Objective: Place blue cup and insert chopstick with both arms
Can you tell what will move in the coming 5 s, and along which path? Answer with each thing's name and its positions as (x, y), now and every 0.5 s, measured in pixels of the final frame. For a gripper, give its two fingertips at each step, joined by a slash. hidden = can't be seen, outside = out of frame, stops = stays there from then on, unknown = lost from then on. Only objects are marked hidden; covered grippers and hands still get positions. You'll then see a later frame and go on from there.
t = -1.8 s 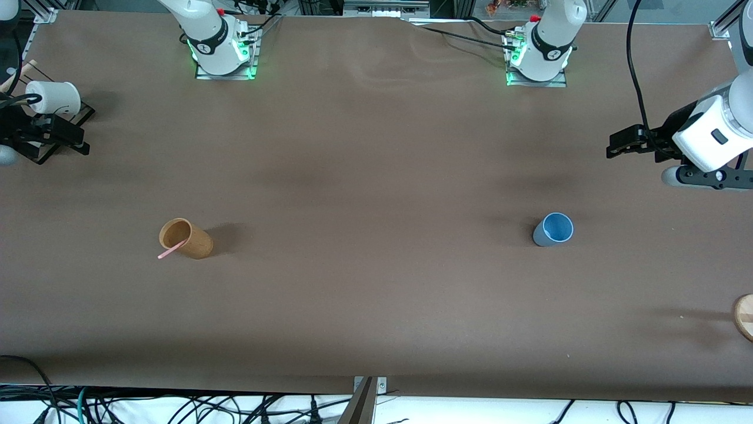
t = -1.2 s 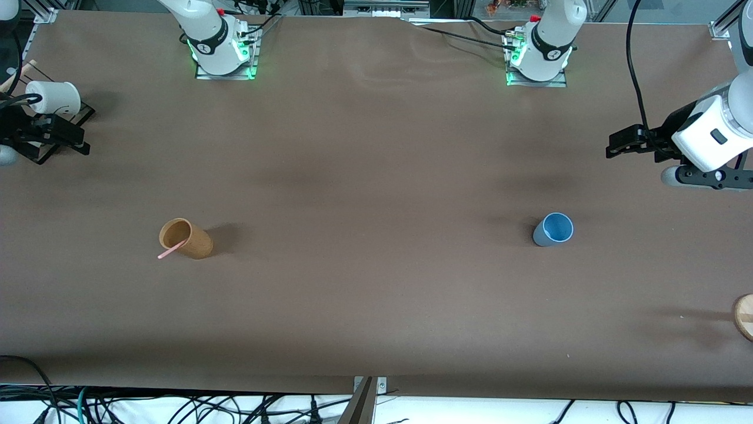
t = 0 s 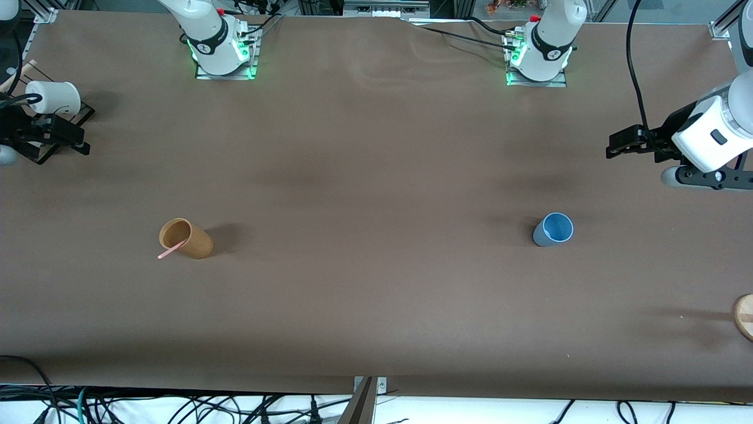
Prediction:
blue cup: (553, 230) (553, 230) (553, 230) (553, 230) (553, 230) (553, 230) (553, 230) (555, 229) (551, 228) (478, 222) (402, 216)
robot's left gripper: (609, 153)/(653, 157) (606, 155)/(651, 159) (597, 178)/(639, 181) (579, 223)/(616, 226) (574, 232)/(609, 237) (564, 230)/(597, 235) (557, 229)/(588, 233) (565, 229)/(574, 230) (564, 229)/(566, 229) (501, 228)/(503, 229) (412, 213)/(414, 214)

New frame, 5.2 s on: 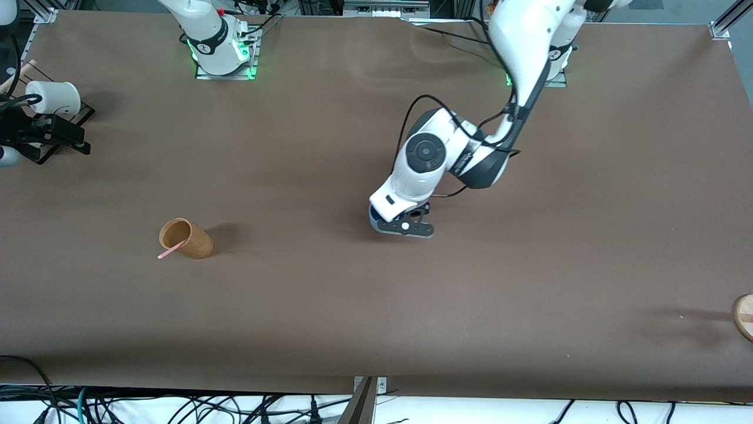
pink chopstick: (179, 245) (179, 245) (179, 245) (179, 245) (179, 245) (179, 245) (179, 245) (178, 247) (165, 253) (158, 237) (201, 223)
robot's left gripper: (396, 214)/(398, 215) (390, 218)/(392, 218) (378, 220)/(399, 219) (394, 222)/(429, 219) (464, 218)/(503, 219) (555, 198)/(597, 202) (622, 175)/(666, 175) (628, 151)/(674, 154) (622, 145)/(667, 149) stops
robot's right gripper: (41, 155)/(87, 150) (49, 160)/(94, 156) (62, 200)/(106, 194) (112, 240)/(152, 234) (152, 248)/(187, 242) (162, 251)/(182, 247) (167, 250)/(179, 248) (170, 252)/(173, 251) (157, 260)/(160, 259) (143, 241)/(146, 240) (190, 227)/(193, 227)

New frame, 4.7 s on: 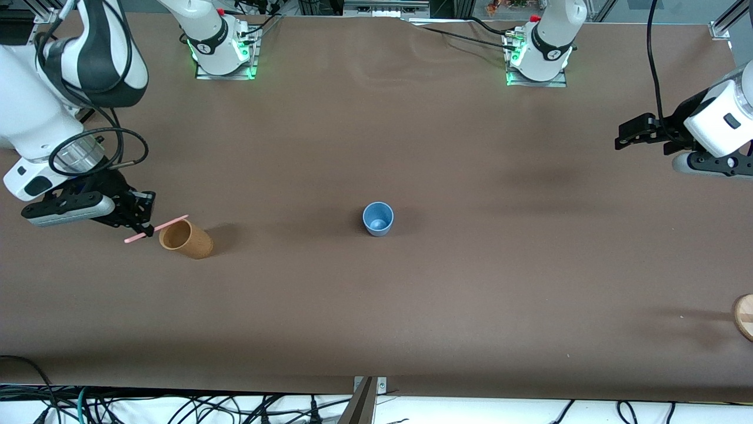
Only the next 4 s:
pink chopstick: (156, 228) (227, 220) (298, 212) (353, 208) (359, 212) stops
robot's right gripper: (146, 234)/(149, 234) (215, 223)/(218, 223) (296, 216)/(299, 217) (347, 208)/(350, 209) (341, 206)/(353, 212) (315, 187)/(349, 205) (260, 185)/(300, 200) (172, 186)/(215, 187) (94, 174)/(137, 171)

